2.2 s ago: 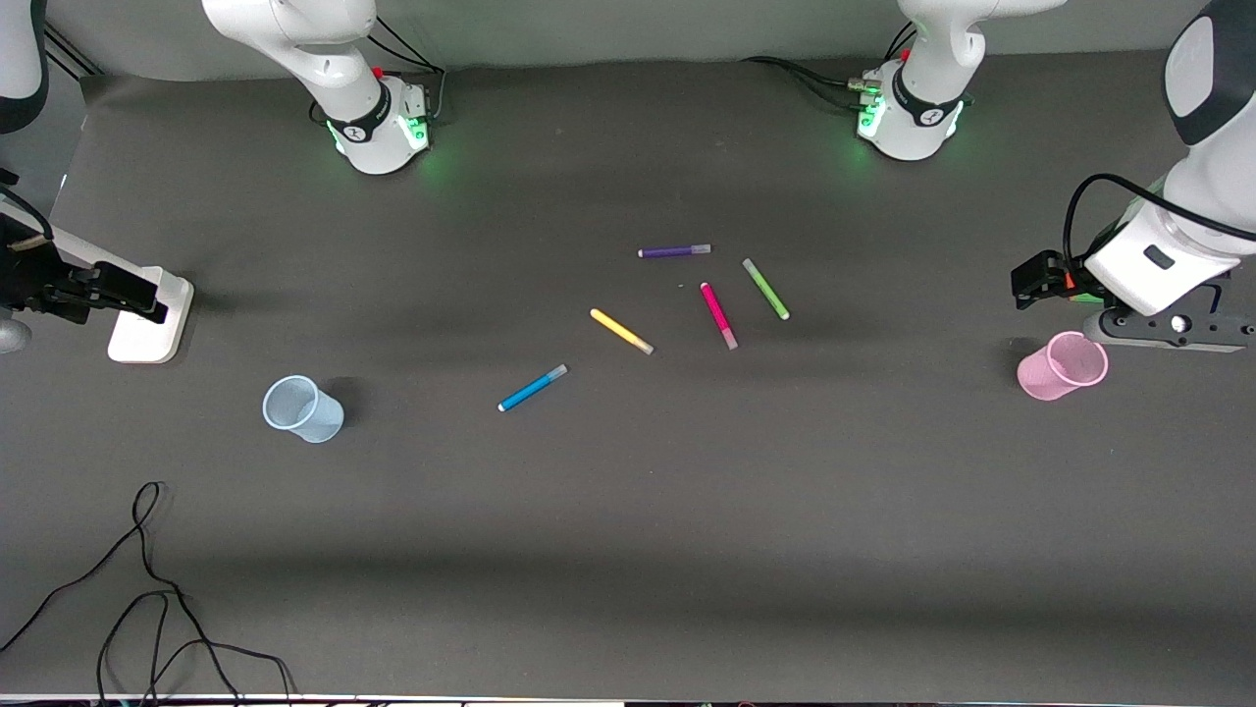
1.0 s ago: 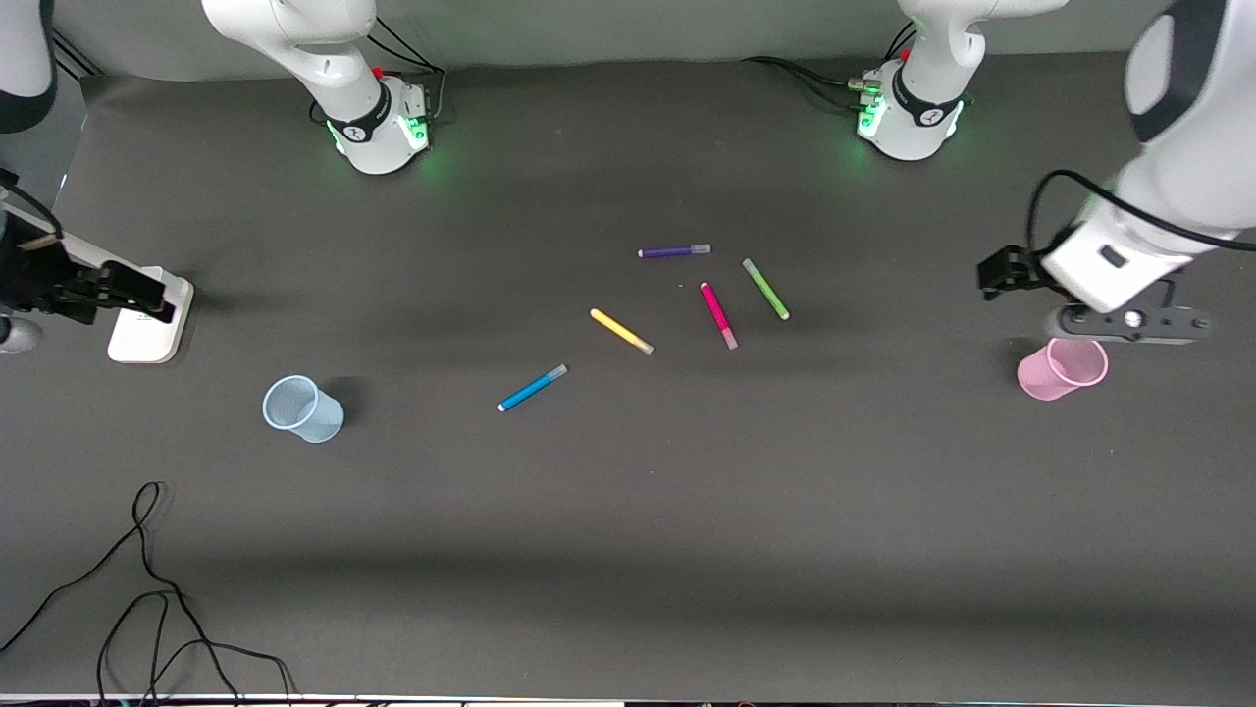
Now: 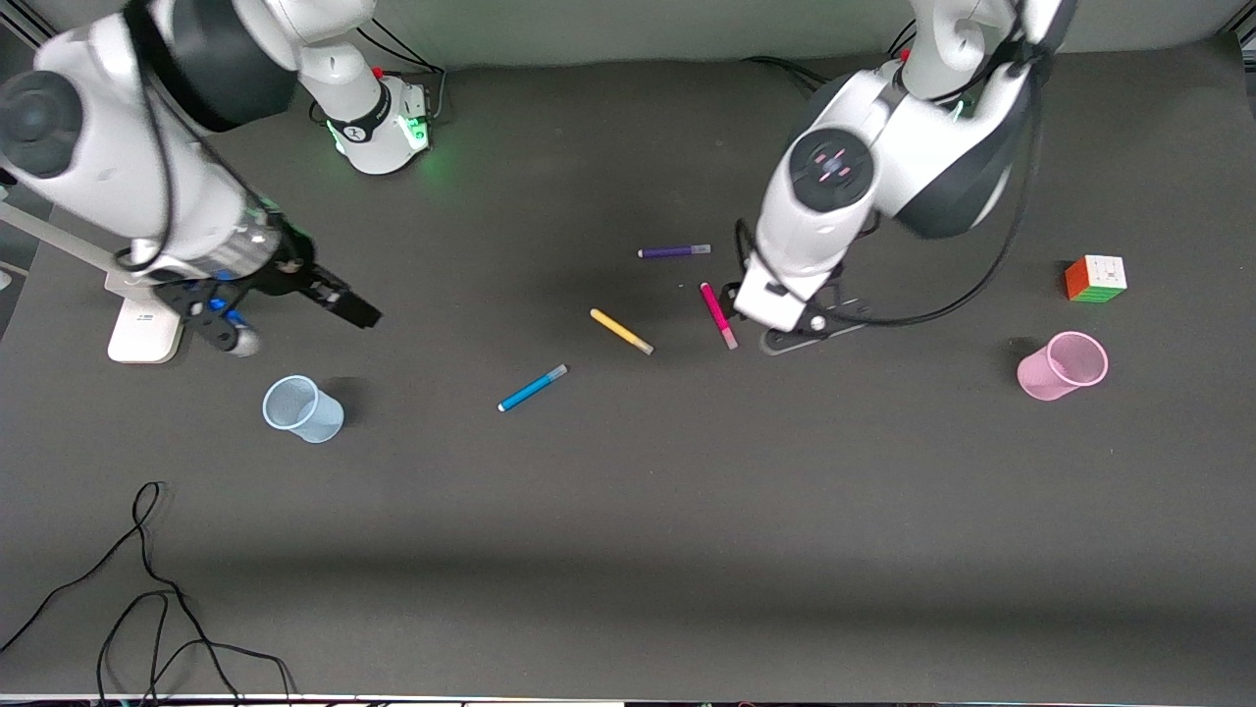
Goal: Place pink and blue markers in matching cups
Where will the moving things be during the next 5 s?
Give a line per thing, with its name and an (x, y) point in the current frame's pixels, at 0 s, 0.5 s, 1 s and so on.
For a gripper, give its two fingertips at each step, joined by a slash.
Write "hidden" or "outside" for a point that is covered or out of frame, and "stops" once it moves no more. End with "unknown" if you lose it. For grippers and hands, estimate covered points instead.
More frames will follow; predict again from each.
pink marker: (718, 314) hidden hidden hidden hidden (718, 314) hidden hidden (926, 310) (988, 327) (1049, 344)
robot's left gripper: (743, 313)/(802, 294) (704, 328)/(752, 310) (705, 324)/(748, 308) (704, 324)/(739, 309) (707, 325)/(731, 314) (713, 324)/(721, 321) (725, 316)/(733, 312) (810, 297)/(822, 294) (912, 303)/(925, 306) (989, 320)/(1001, 327) (1042, 337)/(1051, 347)
robot's right gripper: (326, 283)/(375, 319) (432, 261)/(466, 308) (483, 260)/(505, 311) (498, 280)/(517, 329) (521, 320)/(538, 365) (537, 348)/(554, 392) (539, 355)/(556, 397) (541, 365)/(554, 394) (545, 373)/(553, 391) stops

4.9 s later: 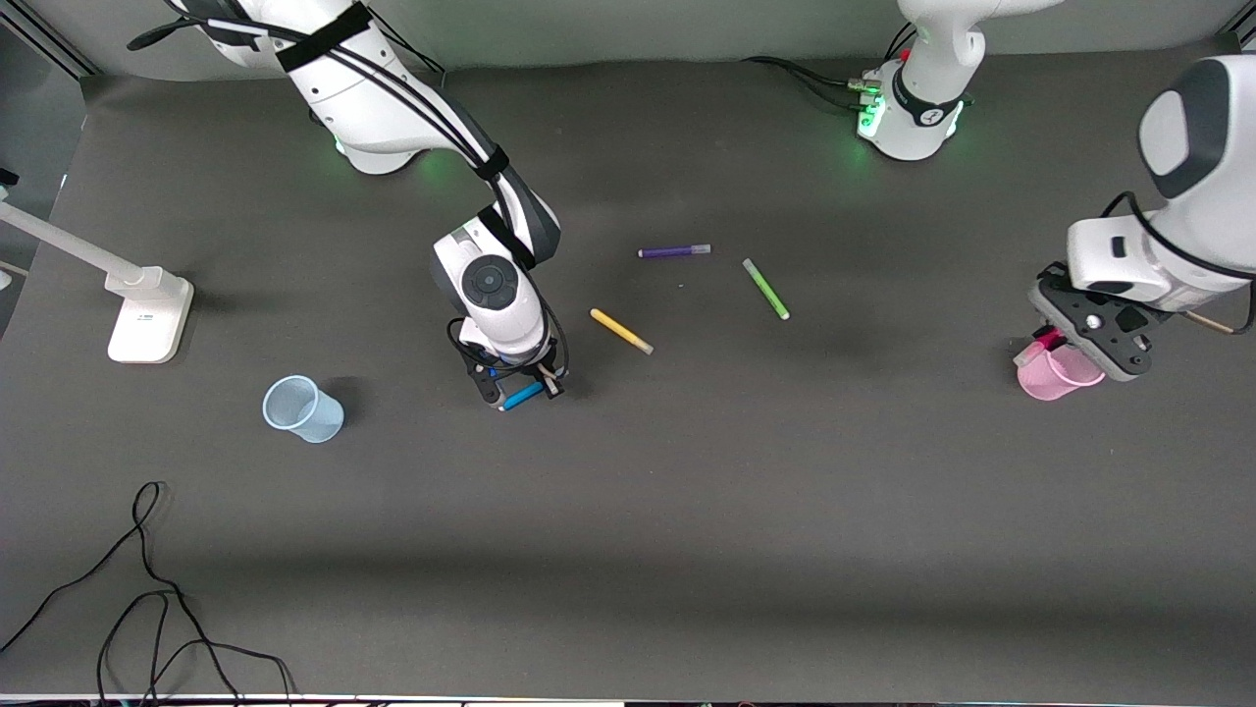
pink marker: (1044, 342) (1064, 351) (1076, 360) (1073, 365) (1067, 366) (1059, 369) (1051, 373) stops
blue marker: (532, 387) (505, 374) (461, 364) (364, 361) (271, 360) (264, 357) (256, 354) (264, 360) (275, 368) (285, 375) (288, 377)
robot's left gripper: (1040, 334)/(1050, 344) (1053, 347)/(1061, 358) (1070, 353)/(1076, 364) (1064, 360)/(1068, 370) (1058, 356)/(1062, 366) (1057, 355)/(1060, 364) (1060, 348)/(1066, 367) (1069, 331)/(1088, 385) (1103, 321)/(1126, 377) (1098, 291)/(1139, 343) (1061, 271)/(1130, 314)
robot's right gripper: (547, 378)/(551, 386) (534, 362)/(539, 370) (484, 348)/(491, 357) (376, 338)/(386, 345) (243, 339)/(254, 342) (209, 334)/(220, 334) (247, 331)/(257, 332) (257, 340)/(266, 342) (279, 355)/(288, 357) stops

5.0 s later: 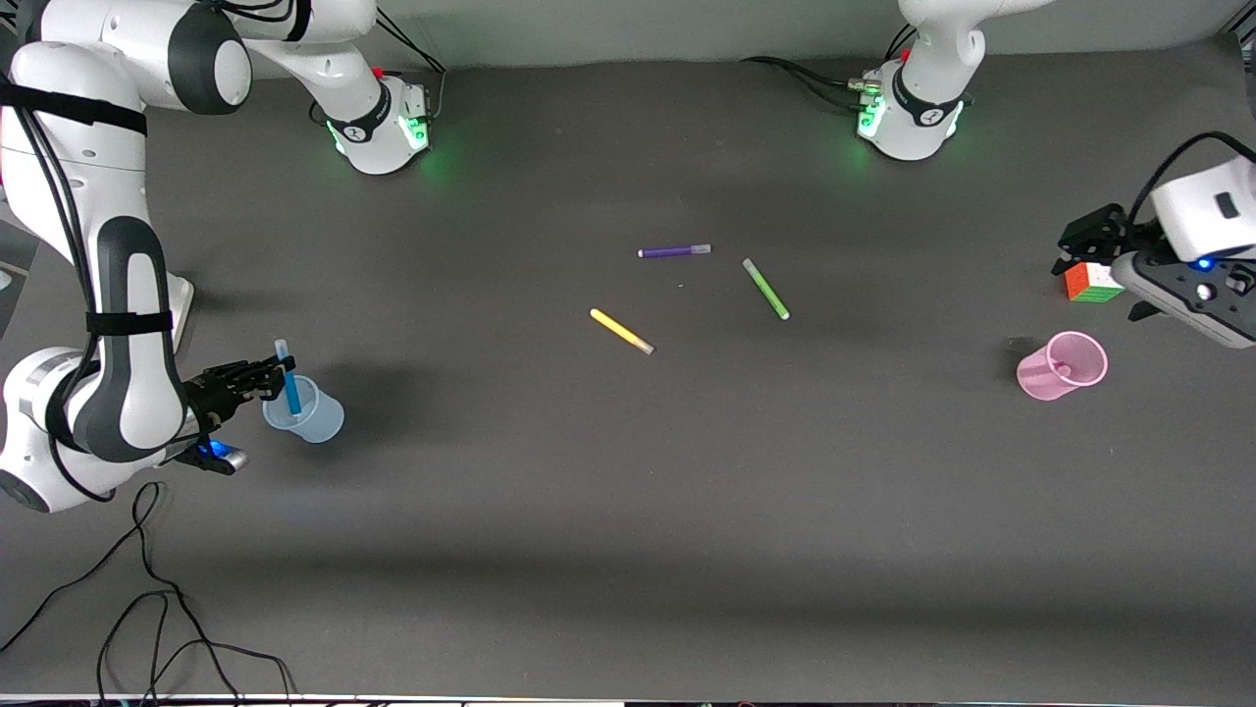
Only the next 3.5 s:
blue marker: (289, 377) (304, 401) stops
robot's left gripper: (1060, 271)/(1130, 313) (1006, 267)/(1089, 289) (978, 255)/(1062, 266) (975, 258)/(1059, 270) stops
robot's right gripper: (284, 358)/(292, 360) (265, 361)/(300, 368) (225, 375)/(274, 380) (174, 363)/(230, 371) (158, 333)/(218, 342) (130, 328)/(193, 337) (106, 321)/(171, 328) (97, 316)/(163, 324)

